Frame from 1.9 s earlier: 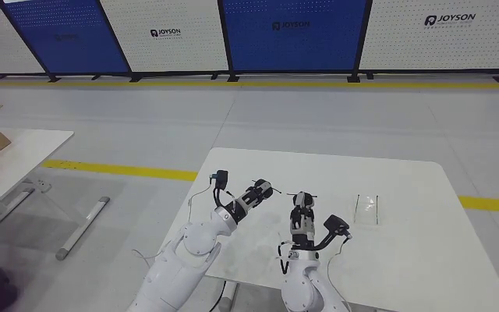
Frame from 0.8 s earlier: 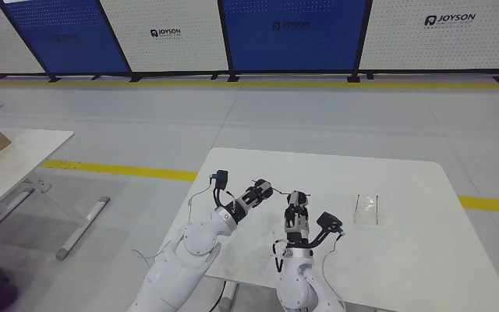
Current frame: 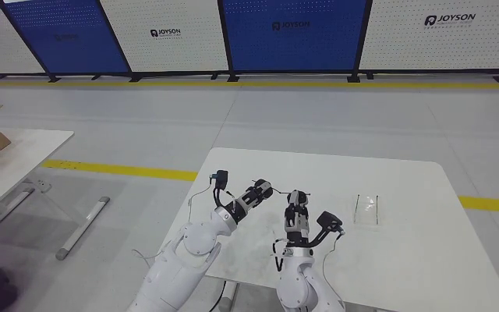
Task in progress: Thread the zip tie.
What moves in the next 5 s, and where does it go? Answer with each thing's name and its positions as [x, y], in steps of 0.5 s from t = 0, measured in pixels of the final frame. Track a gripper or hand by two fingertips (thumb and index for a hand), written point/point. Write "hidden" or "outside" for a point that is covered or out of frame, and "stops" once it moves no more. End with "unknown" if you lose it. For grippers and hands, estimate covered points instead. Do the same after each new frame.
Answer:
robot's right gripper: [294, 189]/[294, 190] [291, 189]/[291, 189] [286, 190]/[286, 190] [290, 190]/[290, 190] [290, 191]/[290, 191] [283, 188]/[283, 188] [283, 190]/[283, 191] [285, 188]/[287, 195] [292, 194]/[294, 198] [294, 195]/[294, 195] [290, 193]/[290, 193]

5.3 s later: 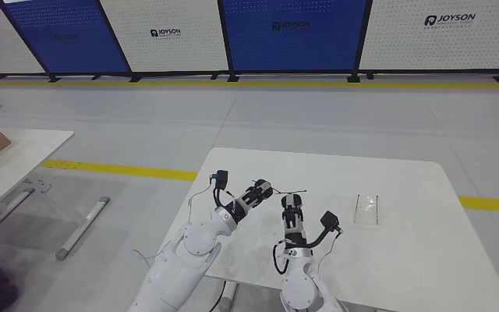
robot's left gripper: [270, 182]/[271, 182] [270, 182]/[271, 182] [270, 182]/[271, 182] [270, 182]/[271, 182] [270, 182]/[271, 182] [269, 184]/[272, 179] [268, 184]/[273, 179] [269, 184]/[272, 179] [262, 191]/[273, 176] [266, 188]/[277, 177] [271, 183]/[275, 180]

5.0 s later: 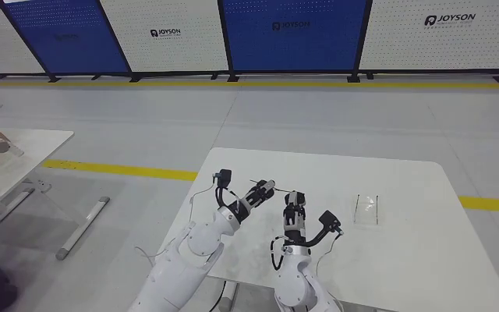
black zip tie: [289, 191] [289, 190] [287, 190] [285, 191] [285, 191] [288, 191] [288, 188] [286, 183] [289, 183] [292, 181] [294, 175]
robot's right gripper: [293, 190]/[293, 190] [293, 189]/[293, 190] [291, 189]/[291, 189] [289, 189]/[289, 189] [287, 189]/[287, 189] [288, 187]/[292, 192] [297, 192]/[307, 204] [300, 194]/[313, 210] [311, 192]/[325, 207] [316, 185]/[339, 199] [302, 189]/[337, 194]

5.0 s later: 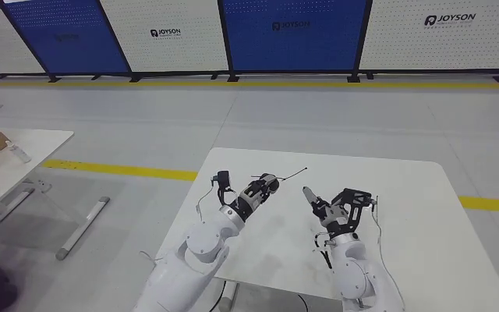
black zip tie: [268, 177] [269, 179] [271, 180] [273, 181] [275, 181] stops
black zip tie: [294, 175] [295, 176] [297, 178] [299, 179] [300, 179] stops
robot's left gripper: [275, 174]/[275, 174] [276, 176]/[276, 176] [279, 178]/[279, 178] [280, 178]/[280, 178] [282, 178]/[282, 178] stops
robot's right gripper: [302, 189]/[337, 194] [291, 191]/[327, 191] [285, 195]/[317, 191] [283, 192]/[313, 190] [285, 188]/[301, 188] [283, 188]/[296, 187] [282, 188]/[294, 187] [288, 186]/[289, 186] stops

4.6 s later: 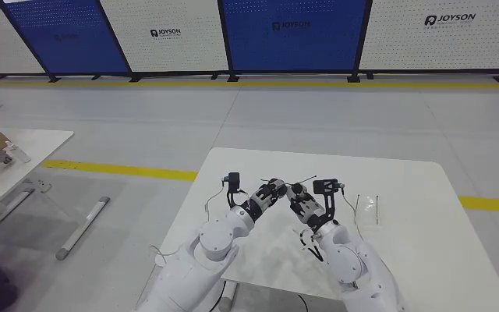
black zip tie: [302, 182] [300, 183] [299, 183] [302, 182] [302, 183] [302, 183] [303, 182] [302, 185] [302, 185] [297, 185] [290, 186]

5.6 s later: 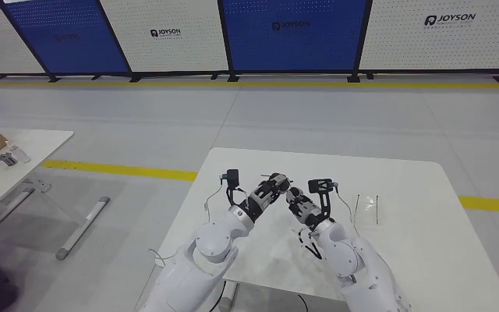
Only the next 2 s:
black zip tie: [278, 178] [274, 176] [271, 178] [271, 182] [266, 181]
black zip tie: [285, 188] [283, 185] [281, 187] [280, 191] [275, 190]
robot's left gripper: [285, 174]/[285, 174] [284, 174]/[284, 174] [276, 172]/[276, 171] [280, 182]/[280, 181] [267, 175]/[267, 175]
robot's right gripper: [286, 192]/[286, 192] [286, 189]/[292, 189] [316, 187]/[339, 191] [355, 189]/[366, 197] [393, 186]/[393, 197]

